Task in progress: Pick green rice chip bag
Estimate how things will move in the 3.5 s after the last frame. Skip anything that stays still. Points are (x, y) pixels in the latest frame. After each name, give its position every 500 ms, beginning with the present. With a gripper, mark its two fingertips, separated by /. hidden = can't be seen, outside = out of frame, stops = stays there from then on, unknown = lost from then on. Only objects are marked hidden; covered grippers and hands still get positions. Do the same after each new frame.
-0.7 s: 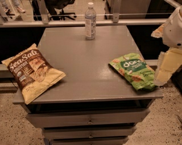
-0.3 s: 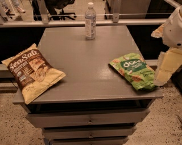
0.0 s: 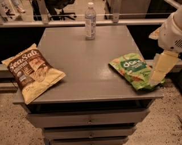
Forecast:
green rice chip bag: (136, 72) (136, 72) (136, 71) (136, 68) (135, 65) (129, 59) (116, 55) (107, 52)
robot gripper: (152, 84)/(150, 37) (143, 84)/(146, 43) (138, 86)/(144, 51) (135, 85)/(143, 56) (133, 82)/(141, 58) (126, 71)/(132, 57) (115, 63)/(121, 50) (108, 59)/(114, 46)

